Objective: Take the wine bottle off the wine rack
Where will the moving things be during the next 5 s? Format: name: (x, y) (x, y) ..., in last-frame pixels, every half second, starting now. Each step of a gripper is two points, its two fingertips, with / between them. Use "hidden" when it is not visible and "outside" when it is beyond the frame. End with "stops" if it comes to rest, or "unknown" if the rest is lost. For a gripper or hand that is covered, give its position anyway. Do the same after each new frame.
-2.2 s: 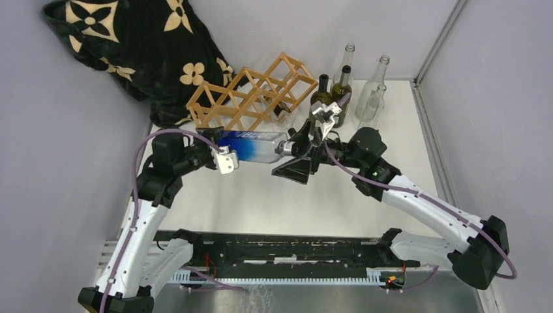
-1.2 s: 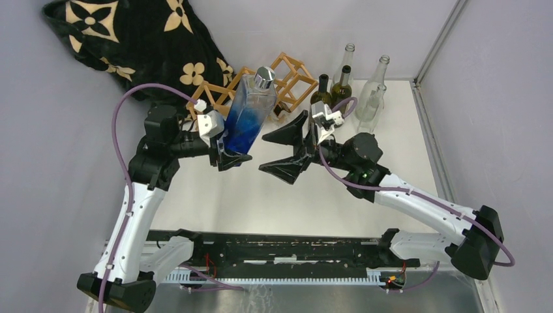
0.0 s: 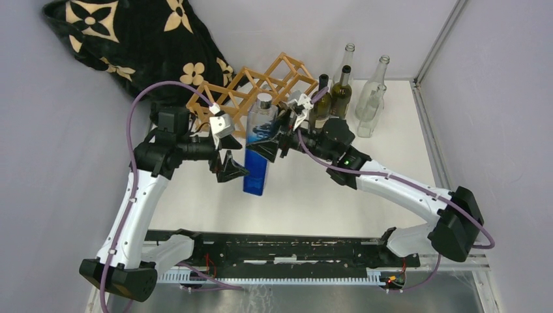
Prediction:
blue square glass bottle: (259, 145) (323, 138) (354, 128) (351, 119) stops
robot's left gripper: (242, 147)/(249, 171) (225, 133)/(240, 153) (222, 136)/(238, 156) (221, 136)/(238, 157) (218, 135)/(236, 155) (217, 132)/(234, 153) (216, 133)/(234, 153) (215, 134)/(233, 155) (217, 138)/(233, 160) stops
robot's right gripper: (248, 142)/(255, 127) (325, 127)/(343, 122) (347, 112)/(365, 111) (346, 104)/(363, 104) (349, 89)/(376, 92) (347, 85)/(375, 87) (285, 107)/(307, 99) (278, 120)/(293, 113) (285, 130)/(299, 124) (285, 137)/(298, 132) (290, 139)/(296, 136)

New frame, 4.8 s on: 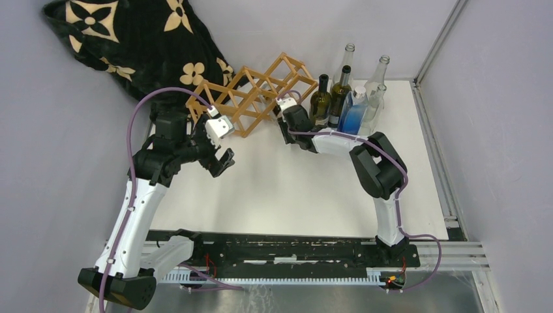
clear bottle with black cap: (281, 113) (284, 128) (286, 144) (268, 162) (243, 180) (240, 190) (239, 188) (242, 179) (255, 159) (260, 151) (267, 151)
robot's left gripper: (219, 139)/(234, 161) (219, 146)/(232, 170) (219, 147)/(227, 174) (233, 153)/(232, 182) (236, 161)/(229, 188) (231, 172)/(224, 194) (230, 176)/(223, 198) (232, 173)/(226, 193) (251, 159)/(253, 179) (262, 159)/(262, 177) (262, 167)/(260, 185)
robot's right gripper: (287, 134)/(294, 132) (297, 157)/(304, 154) (301, 183)/(307, 181) (280, 190)/(284, 186) (264, 205)/(268, 199) (261, 210)/(265, 203) (258, 210)/(261, 204) (255, 208)/(262, 192) (286, 171)/(297, 147) (265, 170)/(271, 147) (246, 163)/(250, 145)

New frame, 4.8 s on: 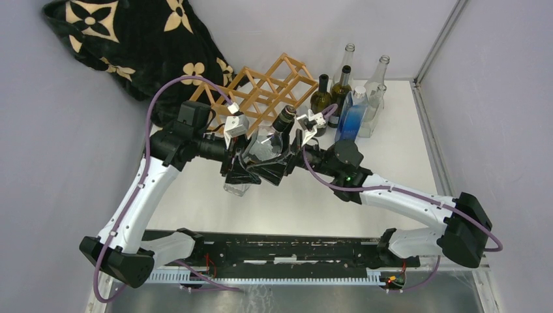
clear bottle with black cap: (260, 151) (275, 150) (299, 142) (307, 134) stops
robot's left gripper: (263, 163)/(262, 181) (257, 161)/(258, 185) (219, 142)/(234, 160) (215, 140)/(232, 158) (213, 137)/(231, 154) (209, 135)/(228, 150) (205, 135)/(226, 147) (211, 151)/(230, 160) (205, 152)/(226, 158) (197, 152)/(219, 154) (189, 148)/(212, 146)
robot's right gripper: (247, 167)/(251, 144) (255, 162)/(263, 146) (297, 138)/(314, 130) (298, 128)/(315, 122) (293, 128)/(310, 122) (291, 126)/(313, 116) (317, 143)/(341, 136) (351, 164)/(377, 165) (385, 158)/(411, 168) (394, 159)/(418, 171) (381, 152)/(407, 157)

